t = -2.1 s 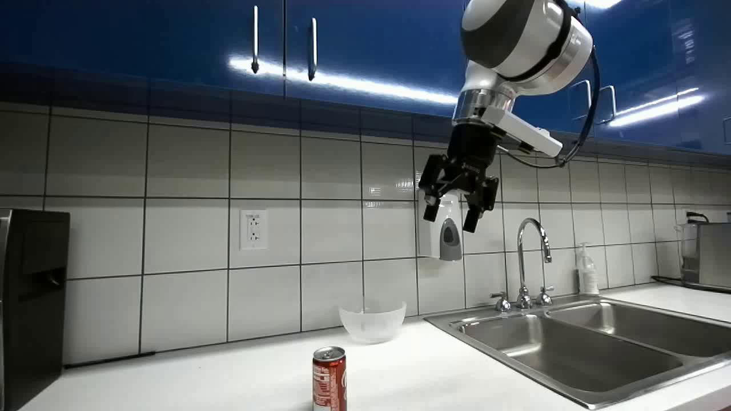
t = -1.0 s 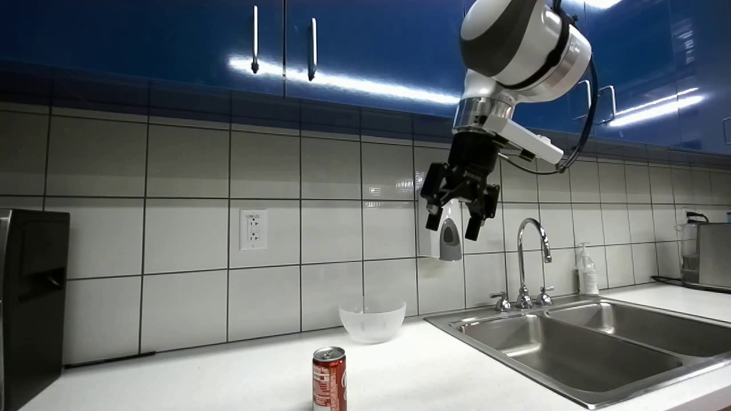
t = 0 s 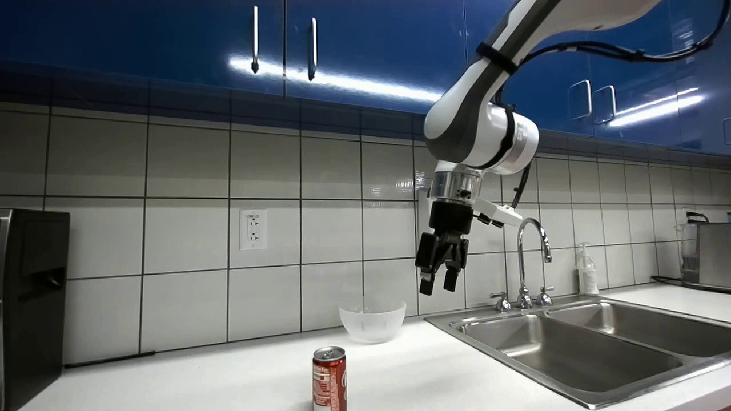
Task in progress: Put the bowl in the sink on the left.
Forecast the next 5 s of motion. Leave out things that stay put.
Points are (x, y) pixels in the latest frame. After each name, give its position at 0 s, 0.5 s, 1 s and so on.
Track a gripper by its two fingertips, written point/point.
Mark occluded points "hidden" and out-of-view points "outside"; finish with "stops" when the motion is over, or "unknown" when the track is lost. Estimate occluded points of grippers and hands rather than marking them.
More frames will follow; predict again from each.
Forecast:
gripper: (447, 289)/(428, 294) (419, 304)/(405, 312) (393, 308)/(384, 319) (378, 301)/(371, 313) (372, 308)/(367, 321) (372, 317)/(368, 330) (371, 321)/(368, 332) (368, 327)/(367, 329) (365, 321)/(365, 322) (363, 322)/(363, 323) (372, 321)/(372, 322)

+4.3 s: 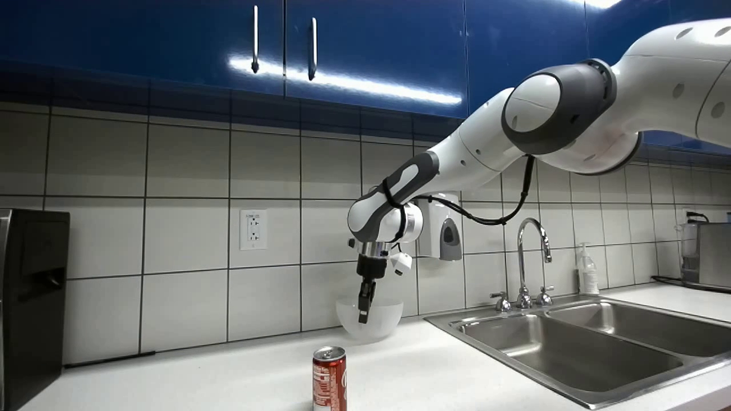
translucent plastic bowl: (369, 320) (379, 320) (389, 320) (407, 316) (437, 307) (469, 300) (494, 299) (510, 297) (530, 299) (554, 304) (573, 314)
gripper: (363, 322)/(363, 322) (366, 323)/(366, 323) (380, 320)/(380, 321) (403, 324)/(403, 325) (430, 313)/(430, 313) (457, 301)/(457, 302) (470, 299)/(469, 300) (480, 295)/(478, 295) (495, 297)/(494, 297) (517, 299)/(515, 300) (536, 310)/(534, 310)

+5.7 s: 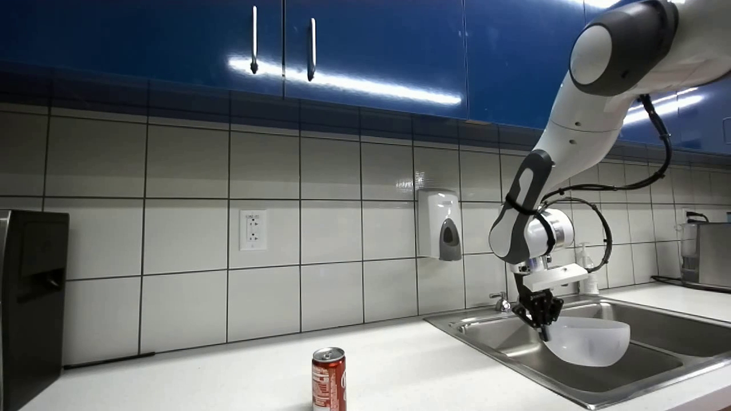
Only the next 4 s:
translucent plastic bowl: (586, 341) (593, 352) (589, 363) (582, 366) (576, 366) stops
gripper: (547, 339)/(545, 339) (554, 351)/(553, 351) (552, 362)/(551, 362) (541, 366)/(540, 366) (541, 359)/(526, 363) (542, 345)/(513, 352) (539, 312)/(509, 318) (537, 291)/(507, 295) (537, 291)/(505, 296)

